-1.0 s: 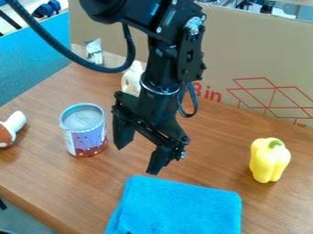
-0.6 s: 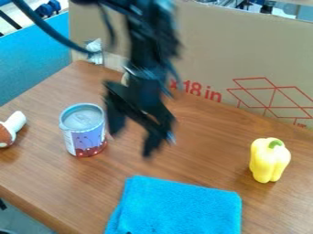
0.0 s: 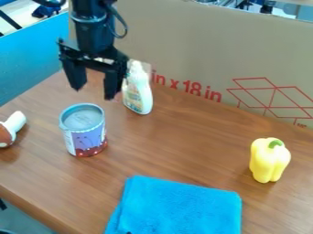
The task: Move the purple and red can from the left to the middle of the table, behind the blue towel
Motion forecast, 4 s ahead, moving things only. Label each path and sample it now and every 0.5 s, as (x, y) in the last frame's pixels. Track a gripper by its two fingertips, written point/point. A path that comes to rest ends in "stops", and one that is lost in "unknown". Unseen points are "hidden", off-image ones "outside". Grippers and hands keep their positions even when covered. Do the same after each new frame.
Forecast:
purple and red can: (84, 130) (84, 130) (84, 130) (84, 130) (84, 130) (88, 131) (111, 138) (165, 144) (184, 141)
black robot gripper: (78, 89)/(109, 98) (65, 108)/(98, 117) (58, 118)/(92, 126) (57, 115)/(91, 123) (55, 107)/(89, 116) (57, 115)/(91, 123) (86, 126)/(123, 131) (140, 135)/(176, 135) (160, 133)/(195, 132)

